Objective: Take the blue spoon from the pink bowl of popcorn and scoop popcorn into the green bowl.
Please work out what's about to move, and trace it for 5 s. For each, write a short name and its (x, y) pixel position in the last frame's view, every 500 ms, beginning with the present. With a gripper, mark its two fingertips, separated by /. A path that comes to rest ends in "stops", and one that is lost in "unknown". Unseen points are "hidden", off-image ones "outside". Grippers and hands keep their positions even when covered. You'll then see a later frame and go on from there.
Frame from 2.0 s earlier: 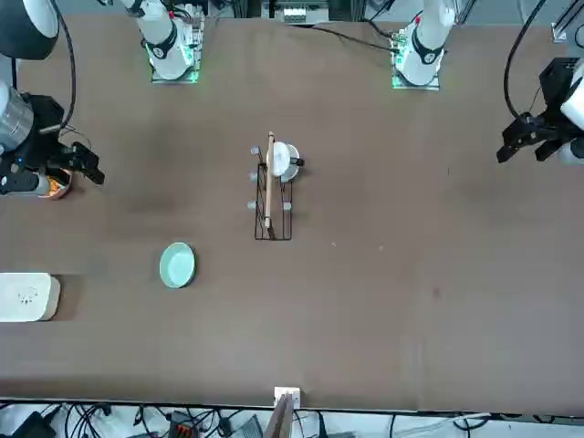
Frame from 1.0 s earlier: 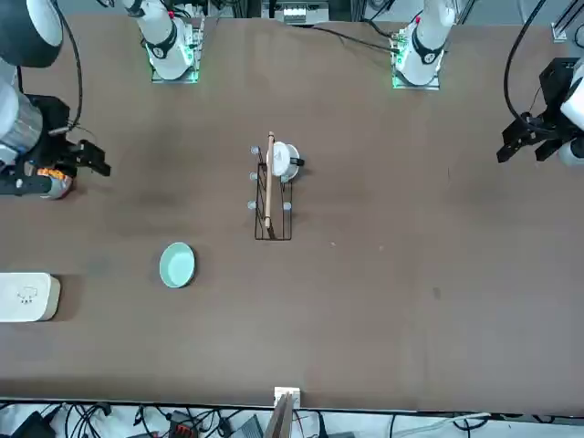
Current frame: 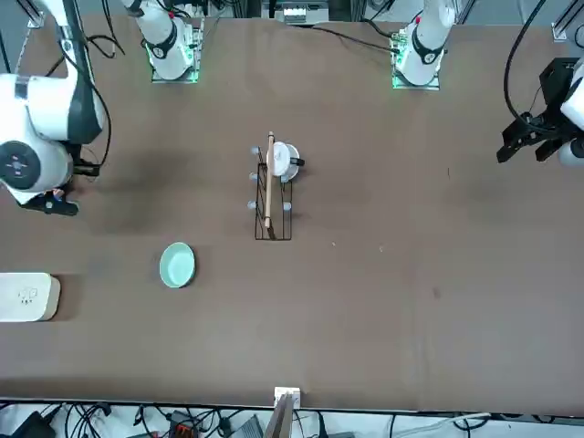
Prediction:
left gripper: (98, 172)/(84, 170) (79, 180)/(68, 175) (67, 178)/(59, 173) (55, 176)/(51, 170) (43, 177)/(43, 172) (44, 182)/(44, 177) (44, 179)/(44, 174) (47, 179)/(47, 175) (50, 180)/(50, 175) stops

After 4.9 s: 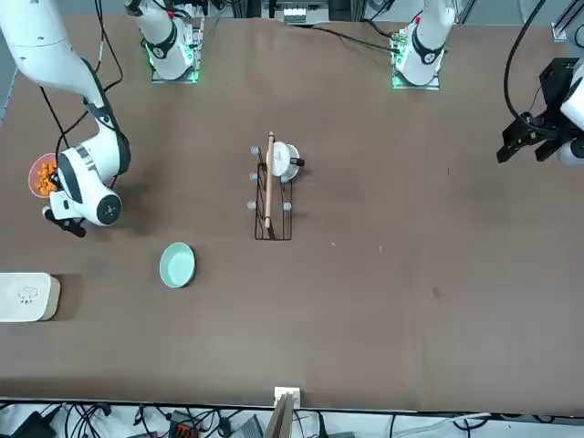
blue spoon: hidden hidden (56, 177) (55, 178) (53, 179) (53, 183) (66, 202) (92, 214) (115, 220) (134, 223) (149, 232)
orange popcorn piece: hidden hidden hidden hidden (43, 177) (43, 181) (54, 202) (79, 214) (102, 220) (121, 224) (137, 237)
orange popcorn piece: hidden hidden hidden hidden (41, 180) (41, 183) (52, 204) (78, 217) (100, 223) (120, 227) (136, 240)
orange popcorn piece: hidden hidden hidden hidden (44, 182) (44, 185) (55, 205) (80, 218) (103, 224) (123, 228) (139, 240)
left gripper: (52, 180)/(52, 175) (52, 180)/(52, 175) (52, 179)/(52, 174) (51, 180)/(51, 175) (47, 181)/(47, 176) (47, 185)/(47, 181) (59, 204)/(58, 200) (85, 217)/(85, 213) (107, 223)/(107, 219) (126, 226)/(125, 221) (144, 236)/(141, 232)

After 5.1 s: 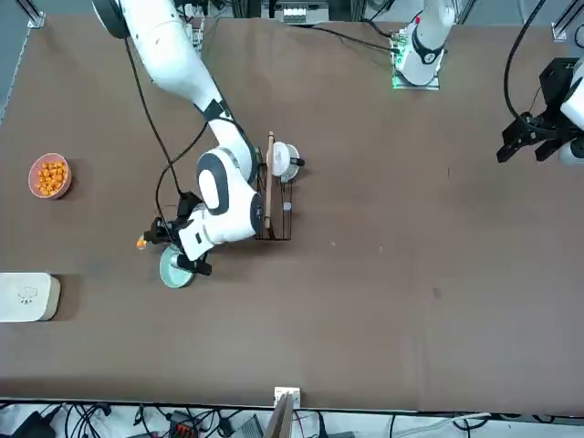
blue spoon: (152, 235) (167, 244) (182, 242) hidden hidden hidden hidden hidden hidden hidden hidden
orange popcorn piece: (141, 241) (157, 251) (176, 250) hidden hidden hidden (175, 255) stops
orange popcorn piece: (139, 244) (154, 255) (173, 254) hidden hidden (172, 266) stops
orange popcorn piece: (142, 244) (158, 255) (177, 254) hidden hidden (184, 271) stops
left gripper: (147, 239)/(144, 235) (162, 247)/(160, 244) (180, 247)/(176, 245) (177, 248)/(174, 245) (175, 248)/(172, 246) (175, 251)/(172, 249) (155, 234)/(151, 232) (120, 208)/(117, 206) (86, 185)/(85, 181) (52, 172)/(52, 168) (40, 169)/(40, 164)

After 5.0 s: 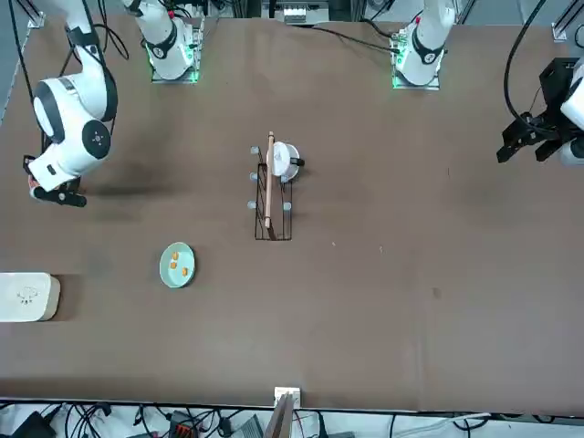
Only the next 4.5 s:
left gripper: (40, 169)/(40, 164) (41, 171)/(41, 166) (50, 175)/(50, 171) (57, 180)/(57, 174) (67, 181)/(67, 176) (76, 184)/(75, 177) (84, 184)/(81, 176) (89, 184)/(85, 176) (93, 170)/(73, 164) (90, 156)/(57, 151)

